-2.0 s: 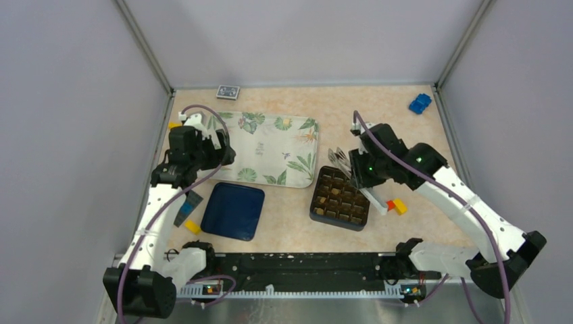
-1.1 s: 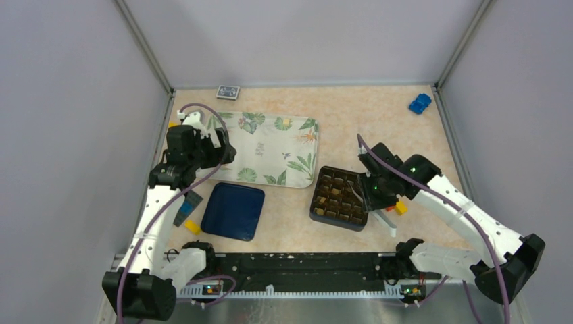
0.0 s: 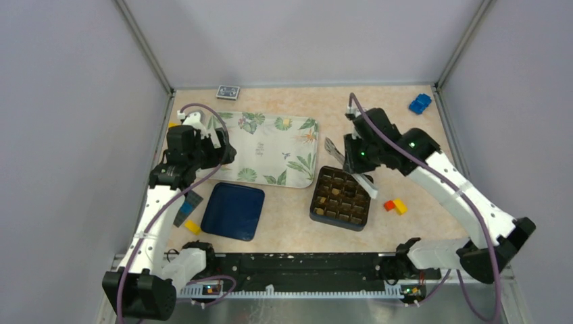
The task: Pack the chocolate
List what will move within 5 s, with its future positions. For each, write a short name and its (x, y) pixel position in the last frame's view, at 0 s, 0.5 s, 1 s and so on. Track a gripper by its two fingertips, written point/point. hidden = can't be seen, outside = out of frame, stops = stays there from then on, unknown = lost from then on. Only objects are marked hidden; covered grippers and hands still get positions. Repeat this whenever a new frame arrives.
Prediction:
metal tongs: (351, 167) (306, 143) (299, 137) (295, 138) (287, 136) (282, 136) (280, 138) (279, 140) (282, 147) (296, 154) (342, 177)
pale chocolate piece: (286, 121) (286, 121) (284, 121) (278, 120) (269, 119) (264, 119) (262, 120) (261, 121) (263, 127) (274, 133) (317, 152)
robot's right gripper: (345, 168)/(350, 167) (305, 147)/(313, 145) (295, 141)/(305, 138) (290, 143)/(300, 140) (282, 140)/(293, 137) (278, 141)/(288, 137) (275, 142)/(284, 138) (273, 142)/(279, 140) (277, 149)/(283, 147) (289, 155)/(295, 152) (334, 176)/(342, 172)

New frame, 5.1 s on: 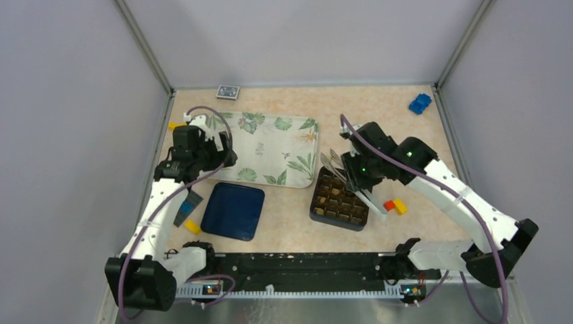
metal tongs: (355, 183) (373, 209) (379, 223) (375, 217) (378, 192) (385, 134) (381, 142) (389, 140) stops
dark blue lid: (233, 211) (233, 211) (233, 211) (233, 211) (233, 211) (233, 211) (233, 211) (233, 211) (237, 212) (254, 213) (274, 213)
pale chocolate piece: (329, 158) (348, 184) (354, 203) (349, 203) stops
robot's left gripper: (212, 161)/(235, 156) (216, 157)/(239, 151) (218, 154)/(240, 149) (219, 154)/(242, 149) (221, 155)/(243, 150) (220, 150)/(242, 145) (211, 176)/(235, 167) (205, 198)/(222, 189) (211, 195)/(228, 188) (245, 200)/(255, 196) (252, 204)/(252, 204)
robot's right gripper: (349, 186)/(357, 183) (370, 216)/(379, 214) (370, 224)/(379, 222) (364, 220)/(375, 217) (367, 192)/(372, 191) (381, 122)/(386, 123) (369, 128)/(390, 130) (359, 105)/(382, 109) (351, 121)/(373, 124) (345, 123)/(365, 126) (287, 178)/(304, 168)

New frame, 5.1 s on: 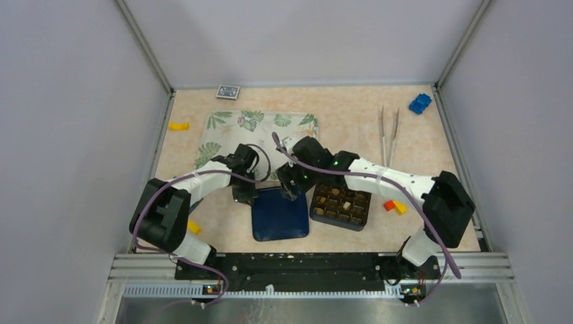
dark blue lid: (279, 213) (275, 207) (273, 202) (275, 190) (277, 178) (282, 176) (325, 142) (349, 158) stops
robot's left gripper: (252, 204)/(252, 204) (247, 198)/(247, 198) (245, 195)/(245, 195) (244, 169)/(244, 169) (246, 160)/(246, 160) (246, 157)/(252, 157) (220, 140)/(245, 135) (265, 140)/(277, 127) (298, 129)/(304, 110) (313, 127)/(322, 111) (325, 130)/(332, 120)
robot's right gripper: (284, 193)/(298, 182) (292, 196)/(306, 188) (288, 191)/(305, 186) (287, 184)/(299, 180) (284, 175)/(285, 174) (289, 177)/(289, 177) (321, 142)/(322, 142) (353, 158)/(354, 157) stops

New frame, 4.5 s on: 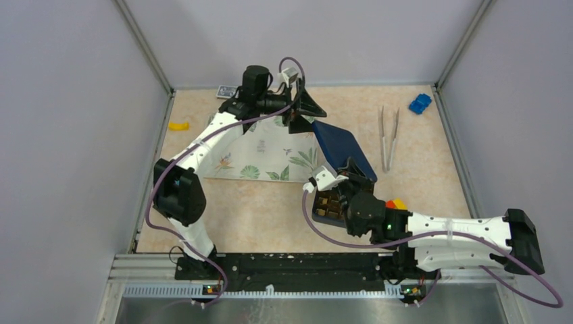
dark blue lid: (345, 153) (346, 154) (352, 153) (354, 156) (355, 159) (355, 157) (352, 158) (345, 140) (331, 128) (322, 139) (322, 150)
robot's left gripper: (317, 128)/(326, 114) (326, 130)/(332, 122) (329, 133)/(332, 129) (330, 137)/(336, 125) (328, 146)/(334, 133) (330, 146)/(334, 139) (331, 146)/(332, 144) (327, 134)/(328, 133) (305, 115)/(306, 114) (298, 133)/(298, 132) (300, 144)/(301, 143)
robot's right gripper: (349, 157)/(350, 156) (349, 158)/(350, 158) (351, 160)/(352, 160) (354, 161)/(355, 161) (357, 164)/(358, 163) (354, 162)/(355, 161) (351, 163)/(352, 161) (340, 171)/(360, 158) (330, 165)/(359, 147) (351, 141)/(369, 142) (338, 151)/(347, 153)

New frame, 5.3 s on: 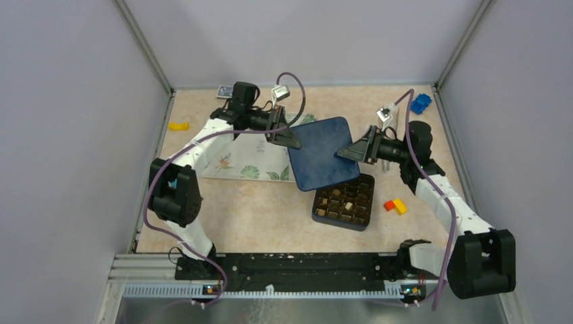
dark blue lid: (323, 154) (327, 158) (338, 173) (339, 186) (341, 192) (343, 194) (347, 194) stops
robot's left gripper: (301, 146)/(301, 145) (301, 147)/(303, 143) (296, 169)/(306, 162) (307, 181)/(317, 177) (313, 189)/(317, 187) (316, 194)/(320, 193) (321, 192)/(324, 191) stops
robot's right gripper: (338, 152)/(342, 153) (345, 158)/(346, 159) (355, 177)/(355, 178) (355, 188)/(355, 189) (356, 194)/(357, 195) (359, 192)/(364, 198) (372, 189)/(384, 200) (374, 196)/(383, 203) (375, 195)/(379, 199) (374, 174)/(382, 178) (366, 177)/(374, 181)

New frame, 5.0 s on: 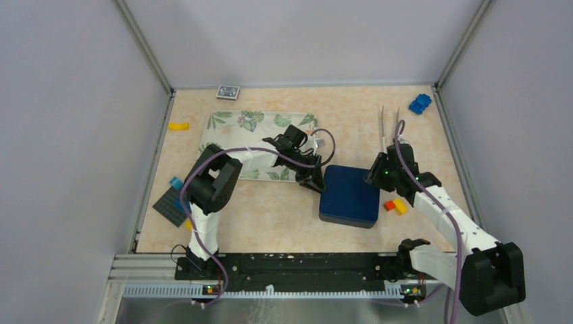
robot's right gripper: (366, 177)/(374, 181) (366, 174)/(373, 176) (364, 160)/(369, 162) (371, 174)/(377, 176) (375, 189)/(381, 191) (374, 191)/(381, 193) (373, 183)/(380, 185) (367, 167)/(372, 168) (364, 159)/(369, 161) (337, 159)/(341, 161) (365, 157)/(372, 160)

